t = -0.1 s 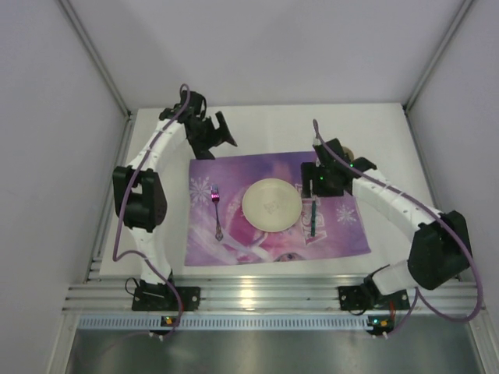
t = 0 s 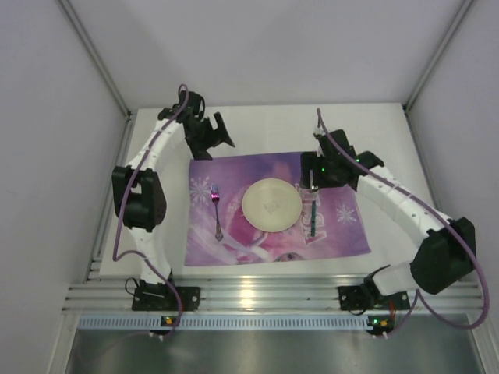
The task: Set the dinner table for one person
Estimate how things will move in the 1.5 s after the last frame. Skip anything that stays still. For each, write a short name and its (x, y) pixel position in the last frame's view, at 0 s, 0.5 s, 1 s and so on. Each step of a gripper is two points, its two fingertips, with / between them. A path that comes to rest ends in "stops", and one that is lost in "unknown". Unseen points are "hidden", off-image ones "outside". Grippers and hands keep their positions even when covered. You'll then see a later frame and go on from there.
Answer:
robot's left gripper: (212, 158)/(233, 146) (193, 167)/(218, 160) (174, 167)/(200, 161) (169, 165)/(196, 159)
robot's right gripper: (302, 184)/(323, 183) (320, 145)/(351, 146) (318, 157)/(348, 157) (316, 153)/(346, 153)

